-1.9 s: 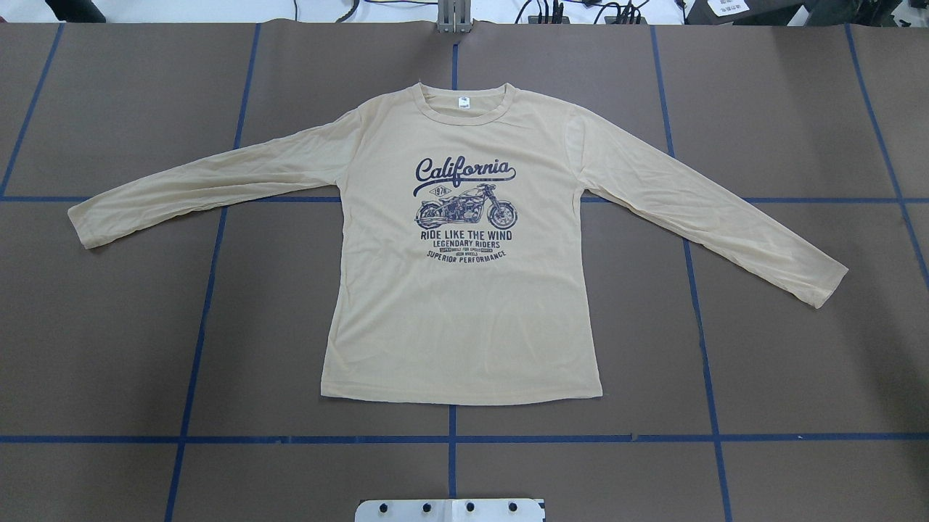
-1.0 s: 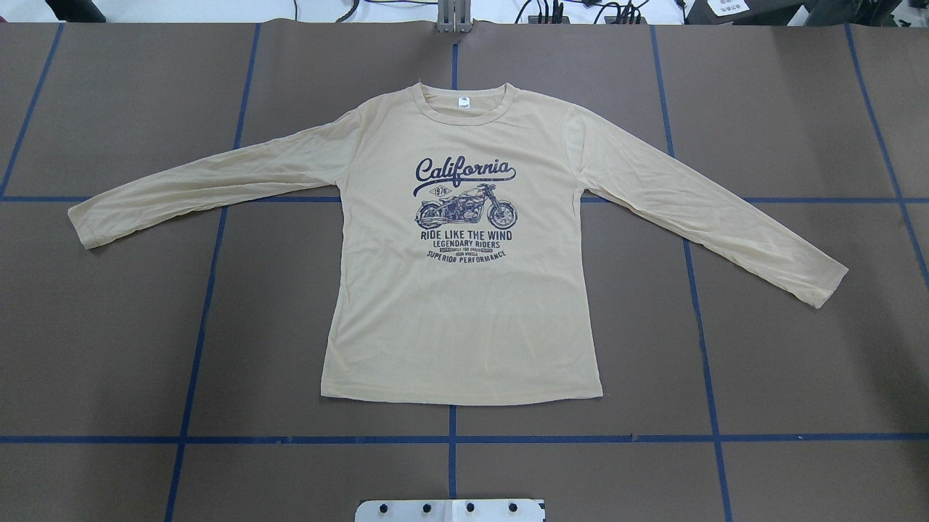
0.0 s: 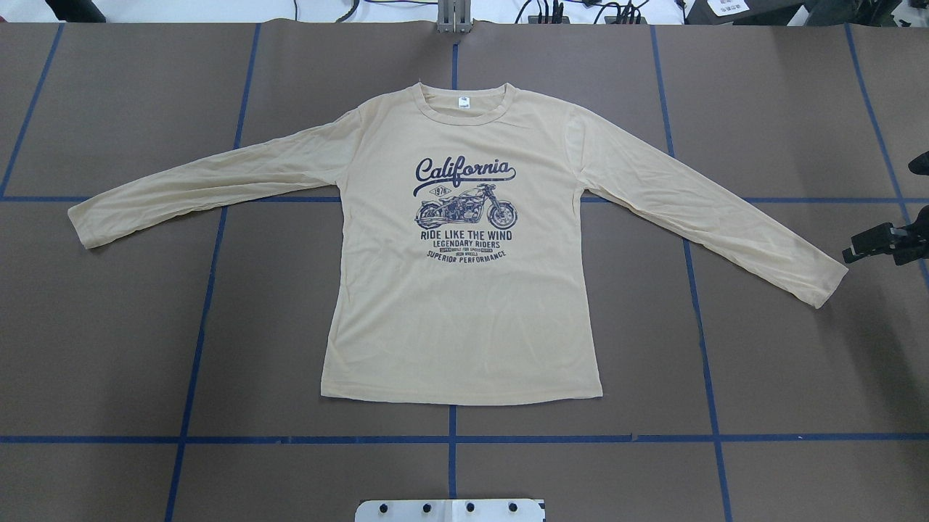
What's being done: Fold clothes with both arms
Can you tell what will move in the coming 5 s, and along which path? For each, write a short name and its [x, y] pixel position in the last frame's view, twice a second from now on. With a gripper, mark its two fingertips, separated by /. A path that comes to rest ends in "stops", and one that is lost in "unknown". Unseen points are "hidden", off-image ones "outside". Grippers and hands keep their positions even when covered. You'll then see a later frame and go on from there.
cream long-sleeve shirt: [462, 239] [462, 239] [462, 239] [462, 239] [462, 239] [462, 239] [462, 239] [462, 239] [460, 239] [454, 237] [437, 235]
robot's right gripper: [848, 259]/[895, 260] [828, 270]/[874, 272] [823, 275]/[869, 279] [828, 275]/[840, 277] [824, 272]/[847, 276] [824, 267]/[862, 274] [826, 265]/[862, 272] [831, 268]/[853, 272] [836, 267]/[837, 267] [751, 215]/[751, 215] [609, 135]/[609, 135]

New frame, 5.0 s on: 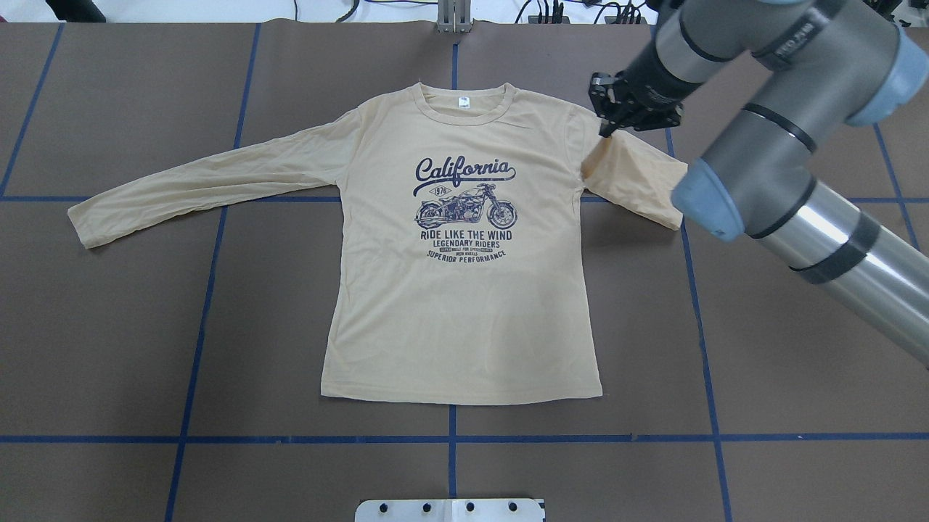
robot's left gripper: outside outside outside outside outside outside/[34, 168] [49, 187]/[74, 194] [59, 207]/[80, 213] [60, 212]/[79, 217] [64, 214]/[82, 219] [70, 214]/[84, 218]
robot's right gripper: [605, 133]/[605, 133] [459, 103]/[459, 103] [358, 115]/[358, 115] [314, 112]/[323, 116] [310, 110]/[358, 132] [394, 143]/[446, 169] [441, 162]/[492, 185] [450, 166]/[500, 189] [461, 169]/[512, 192] stops

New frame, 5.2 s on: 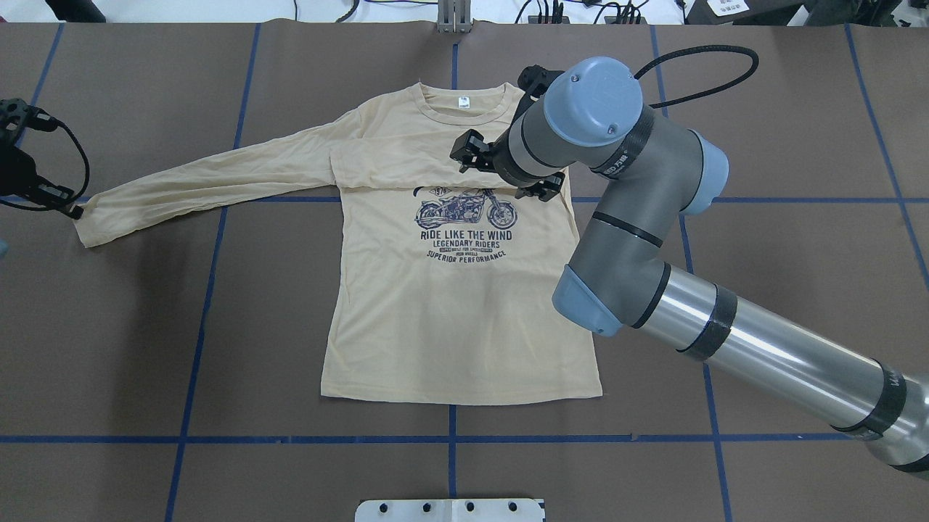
cream long-sleeve shirt: [421, 239] [434, 241] [446, 242] [454, 243] [460, 245] stops
robot's left gripper: [76, 214]/[83, 216] [128, 184]/[128, 184] [319, 159]/[319, 159] [494, 117]/[494, 117] [548, 126]/[548, 126] [567, 135]/[567, 135] [588, 143]/[591, 141] [567, 135]/[604, 112] [482, 153]/[526, 127] [396, 165]/[439, 146] [385, 169]/[427, 151]
robot's right gripper: [466, 169]/[517, 192] [536, 161]/[587, 184] [658, 168]/[710, 182] [734, 192]/[788, 198] [747, 201]/[801, 207] [747, 201]/[801, 207] [744, 200]/[798, 206] [700, 205]/[751, 219] [593, 283]/[641, 309] [570, 368]/[611, 401] [576, 380]/[613, 413]

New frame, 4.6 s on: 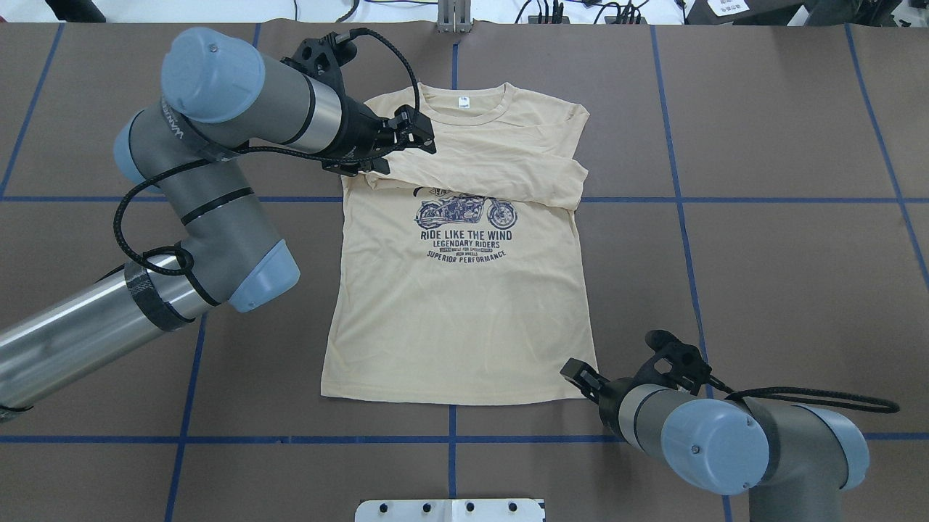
robot's left gripper: [392, 166]/[434, 148] [385, 169]/[427, 151] [384, 170]/[427, 152] [383, 170]/[425, 152] [381, 171]/[423, 153] [379, 173]/[421, 155] [331, 228]/[372, 210] [319, 333]/[362, 315] [314, 377]/[353, 361] [313, 388]/[349, 373] [319, 395]/[348, 382]
robot's right gripper: [571, 373]/[612, 406] [577, 380]/[614, 413] [582, 383]/[612, 410] [587, 387]/[611, 408] [592, 390]/[606, 403] [599, 390]/[599, 390] [605, 386]/[605, 386] [608, 392]/[608, 392] stops

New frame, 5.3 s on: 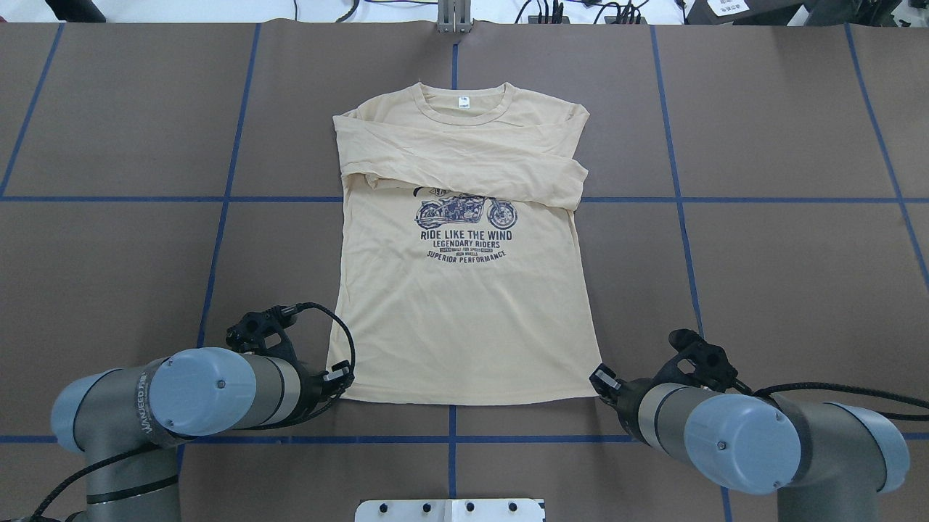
cream long-sleeve shirt: [462, 245] [462, 249] [464, 278] [469, 281] [473, 284] [471, 247] [471, 232] [472, 227] [472, 221] stops
robot's left gripper: [323, 395]/[345, 385] [329, 404]/[329, 404] [330, 431]/[331, 431] [328, 468]/[328, 468] [351, 357]/[351, 357] [341, 221]/[341, 220] [334, 171]/[334, 171] [349, 149]/[349, 149] [351, 141]/[351, 141] stops
robot's right gripper: [607, 394]/[607, 394] [605, 395]/[605, 395] [612, 433]/[612, 433] [631, 478]/[631, 478] [626, 377]/[626, 377] [619, 235]/[619, 235] [612, 172]/[612, 172] [598, 160]/[598, 160] [595, 159]/[595, 159] [595, 152]/[595, 152] [584, 144]/[592, 148]

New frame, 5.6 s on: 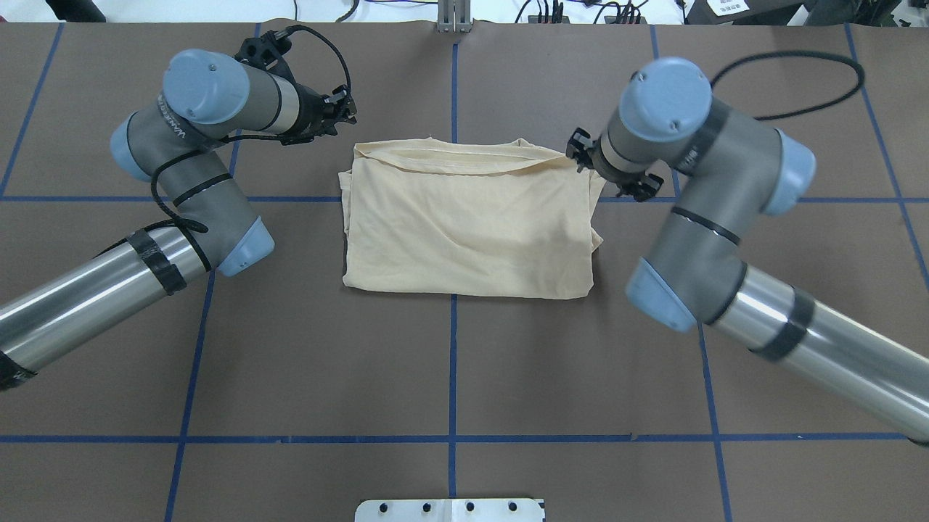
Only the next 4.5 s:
cream long-sleeve shirt: [472, 219] [472, 219] [472, 219] [472, 219] [475, 223] [490, 245] [532, 322] [548, 368] stops
robot's left gripper: [337, 131]/[354, 120] [321, 129]/[339, 119] [319, 128]/[338, 118] [314, 131]/[332, 122] [313, 134]/[331, 124] [315, 133]/[333, 123] [335, 138]/[354, 128] [358, 173]/[377, 161] [371, 247]/[392, 232] [384, 319]/[409, 305]
robot's right gripper: [582, 167]/[616, 188] [588, 254]/[621, 284] [576, 273]/[604, 304] [575, 267]/[600, 293] [579, 275]/[589, 285] [597, 332]/[598, 332] [617, 453]/[618, 454] outside [586, 448]/[635, 492] [593, 254]/[638, 302]

